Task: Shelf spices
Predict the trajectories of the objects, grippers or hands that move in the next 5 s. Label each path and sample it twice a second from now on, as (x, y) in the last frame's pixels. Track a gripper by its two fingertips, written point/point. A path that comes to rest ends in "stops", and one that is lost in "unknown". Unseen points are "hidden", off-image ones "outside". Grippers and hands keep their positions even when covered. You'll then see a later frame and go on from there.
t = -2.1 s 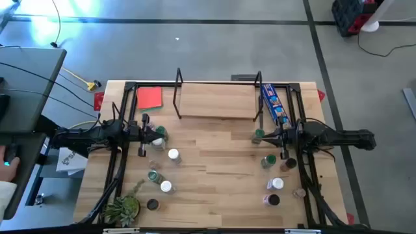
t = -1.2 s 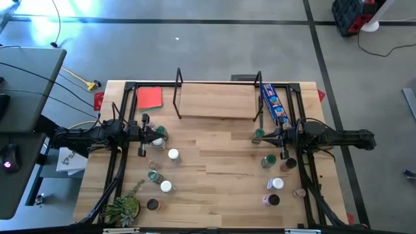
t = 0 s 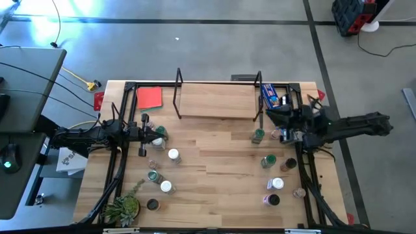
green-capped spice jar: (258, 136) hidden hidden (258, 136) (258, 136) (257, 136) (245, 134) (234, 88) (240, 84) stops
robot's right gripper: (263, 112)/(263, 110) (238, 98)/(239, 96) (258, 144)/(260, 133) (262, 139)/(264, 129) (260, 139)/(262, 129) (256, 138)/(257, 129) (244, 131)/(247, 124) (235, 91)/(238, 84) (240, 84)/(243, 78) stops

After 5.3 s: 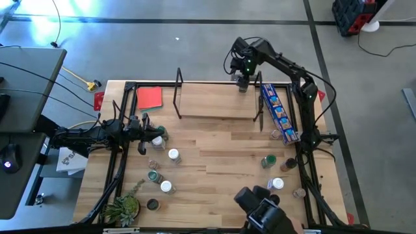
green-capped spice jar: (268, 161) (268, 161) (268, 161) (268, 161) hidden hidden hidden hidden hidden (254, 157) (238, 119)
robot's right gripper: (241, 84)/(244, 76) (237, 78)/(240, 68) (250, 125)/(254, 114) (268, 161)/(266, 149) (274, 163)/(272, 151) (275, 166)/(272, 152) (271, 164)/(268, 151) (271, 165)/(268, 154) (273, 167)/(271, 156) (265, 164)/(266, 156) (238, 121)/(239, 113)

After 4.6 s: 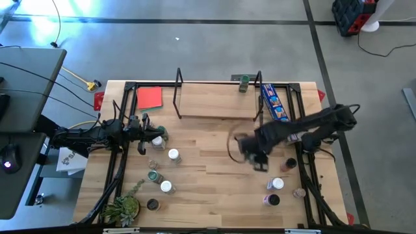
green-capped spice jar: (254, 157) (235, 110) (239, 99) (242, 93) (242, 92) (242, 92) (241, 94) (239, 101) (236, 108) (239, 107) (240, 102)
robot's right gripper: (257, 158)/(258, 150) (240, 113)/(241, 106) (247, 100)/(248, 93) (245, 98)/(245, 90) (246, 97)/(246, 88) (247, 93)/(248, 84) (247, 93)/(247, 84) (249, 93)/(248, 83) (239, 110)/(239, 102) (244, 106)/(244, 104) (245, 102)/(246, 100)

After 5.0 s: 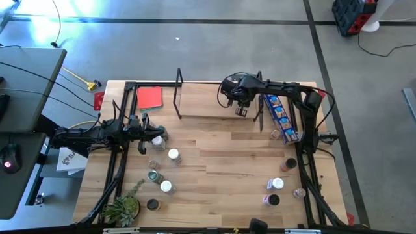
green-capped spice jar: (240, 102) (244, 109) (244, 89) stops
robot's left gripper: (164, 132)/(164, 132) (164, 132)/(164, 132) (164, 132)/(164, 132) (164, 132)/(164, 132) (164, 132)/(164, 132) (164, 132)/(164, 132) (164, 132)/(164, 132) (163, 122)/(163, 122) (163, 123)/(163, 124) (162, 125)/(166, 135) (161, 125)/(164, 135)
robot's right gripper: (245, 102)/(246, 100) (248, 103)/(248, 101) (247, 83)/(248, 82) (246, 86)/(247, 84) (244, 87)/(246, 86) (243, 87)/(244, 86) (242, 88)/(243, 85) (227, 148)/(227, 145) (223, 136)/(223, 134) (221, 128)/(221, 126) (221, 129)/(221, 127)

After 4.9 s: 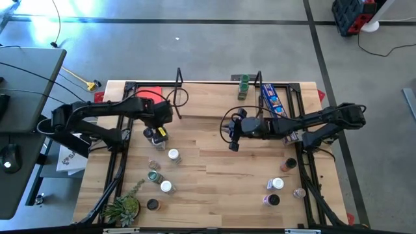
green-capped spice jar: (162, 134) (171, 137) (202, 146) (214, 148) (210, 150) (206, 152) (207, 153) (210, 154) (213, 155) (216, 155) (217, 157)
robot's left gripper: (161, 124)/(164, 134) (168, 131)/(170, 137) (202, 140)/(203, 147) (213, 133)/(212, 145) (204, 143)/(206, 153) (202, 132)/(207, 141) (193, 145)/(196, 155) (199, 153)/(201, 162) (209, 158)/(210, 166) (214, 157)/(215, 163) (212, 162)/(214, 167)
robot's right gripper: (221, 129)/(221, 127) (223, 129)/(224, 126) (229, 126)/(230, 124) (234, 130)/(235, 128) (226, 146)/(227, 144) (218, 159)/(219, 157) (221, 160)/(221, 158) (220, 158)/(220, 155) (218, 160)/(218, 157) (220, 160)/(221, 157) (220, 165)/(221, 162)

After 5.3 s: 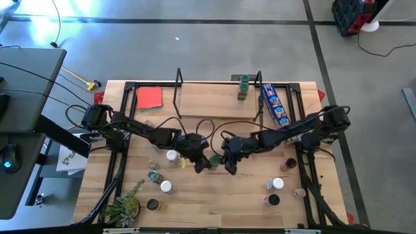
green-capped spice jar: (215, 161) (214, 163) (214, 165) (219, 167) (221, 167) (223, 166) (226, 165) (228, 164) (226, 164) (234, 135) (242, 105)
robot's left gripper: (209, 162)/(211, 166) (208, 163)/(210, 168) (203, 165)/(204, 171) (215, 170)/(215, 177) (217, 167)/(217, 174) (218, 165)/(218, 172) (217, 164)/(217, 170) (218, 163)/(218, 169) (217, 162)/(217, 169) (211, 157)/(212, 164) (211, 159)/(211, 166)
robot's right gripper: (219, 162)/(220, 160) (220, 163)/(220, 160) (227, 159)/(227, 156) (223, 172)/(223, 160) (222, 174)/(220, 162) (221, 172)/(220, 160) (226, 171)/(223, 159) (230, 170)/(223, 160) (226, 171)/(222, 163) (234, 128)/(235, 119) (237, 107)/(239, 100)

